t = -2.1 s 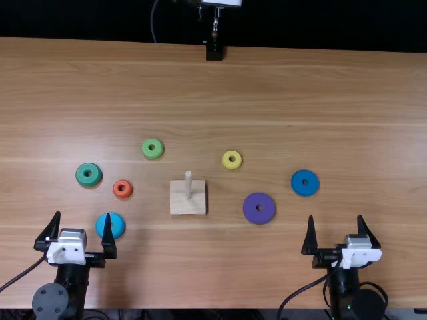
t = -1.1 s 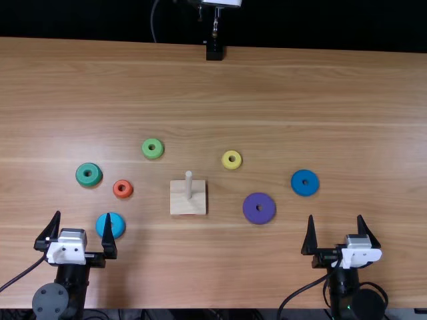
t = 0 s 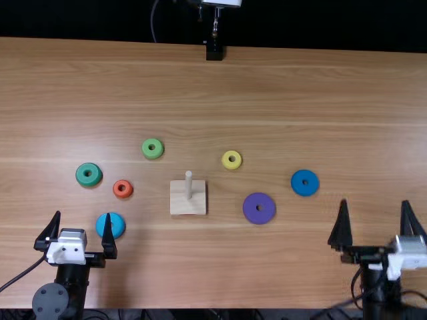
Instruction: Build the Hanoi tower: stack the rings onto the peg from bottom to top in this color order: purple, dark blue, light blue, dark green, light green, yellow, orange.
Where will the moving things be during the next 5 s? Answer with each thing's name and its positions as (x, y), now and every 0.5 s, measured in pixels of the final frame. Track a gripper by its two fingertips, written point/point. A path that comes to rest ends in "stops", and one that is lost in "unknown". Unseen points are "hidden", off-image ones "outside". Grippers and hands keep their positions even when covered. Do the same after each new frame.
purple ring: (259, 208) (259, 208) (259, 208) (259, 208) (259, 208) (259, 208) (258, 207) (242, 191) (216, 167) (200, 158) (188, 162)
robot's right gripper: (343, 198)/(402, 198) (285, 165)/(334, 153) (243, 186)/(282, 172) (238, 196)/(275, 186) (240, 208)/(276, 198) (241, 211)/(275, 201) (242, 208)/(272, 201) (219, 191)/(252, 181) (194, 174)/(230, 159) (181, 168)/(218, 151) (167, 174)/(202, 156)

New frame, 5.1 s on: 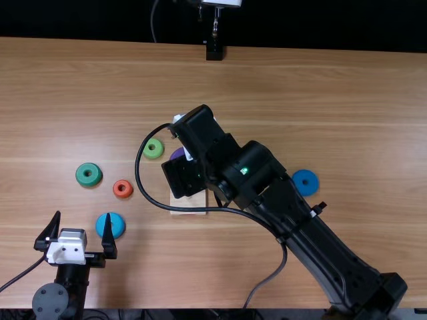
purple ring: (186, 163) (186, 163) (186, 167) (187, 169) (187, 172) (187, 181) (187, 194) stops
robot's right gripper: (167, 174)/(202, 156) (167, 173)/(202, 156) (165, 176)/(199, 160) (166, 177)/(200, 161) (166, 177)/(200, 161) (161, 181)/(200, 162) (167, 173)/(207, 155) (223, 142)/(262, 134) (272, 146)/(309, 147) (280, 166)/(317, 167) (287, 171)/(324, 172)

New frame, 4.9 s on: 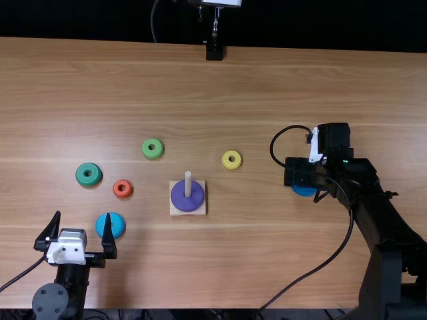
dark blue ring: (305, 183) (305, 183) (305, 183) (305, 183) (305, 183) (305, 183) (307, 191) (304, 185) (288, 168) hidden hidden
robot's right gripper: (287, 170)/(324, 171) (288, 173)/(325, 174) (288, 173)/(325, 175) (288, 173)/(325, 175) (287, 178)/(323, 180) (290, 179)/(319, 180) (292, 184)/(319, 185) (290, 180)/(319, 180) (271, 167)/(301, 163) (230, 160)/(259, 148) (191, 163)/(221, 147)

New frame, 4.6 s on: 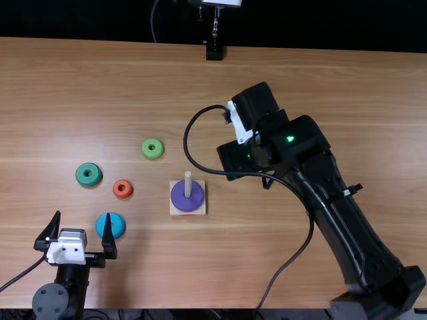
dark blue ring: hidden hidden (193, 163) (191, 164) (190, 164) hidden hidden hidden (187, 193) stops
robot's right gripper: (221, 161)/(251, 149) (188, 165)/(218, 149) (177, 174)/(207, 155) (175, 173)/(204, 155) (170, 177)/(199, 159) (169, 178)/(197, 160) (169, 180)/(196, 162) (168, 181)/(199, 161) (153, 167)/(190, 144) (190, 99)/(234, 83) (305, 107)/(361, 106)

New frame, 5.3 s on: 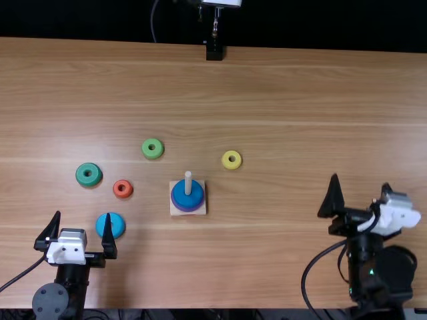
robot's left gripper: (62, 211)/(108, 214) (62, 211)/(108, 214) (62, 211)/(108, 214) (61, 211)/(108, 214) (62, 211)/(108, 214) (57, 203)/(106, 206) (69, 205)/(116, 211) (77, 203)/(121, 209) (77, 216)/(120, 220) (81, 220)/(122, 225) (82, 225)/(123, 229)
robot's right gripper: (334, 175)/(383, 182) (325, 211)/(369, 219) stops

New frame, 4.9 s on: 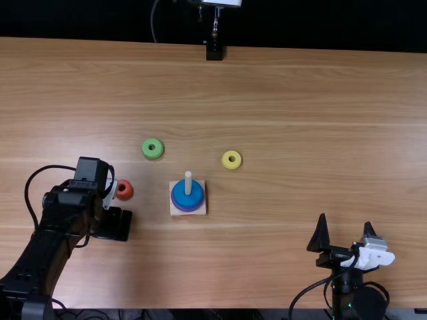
light blue ring: (110, 225) (110, 225) (110, 225) (110, 225) (110, 225) (110, 224) (110, 214) (115, 198) (138, 182) (164, 171) (177, 173)
robot's left gripper: (82, 225)/(123, 229) (84, 214)/(124, 218) (86, 216)/(126, 221) (88, 220)/(127, 225) (88, 220)/(127, 224) (96, 221)/(123, 222) (99, 204)/(126, 206) (96, 193)/(127, 194) (126, 175)/(158, 177) (152, 163)/(184, 165) (168, 168)/(200, 171)

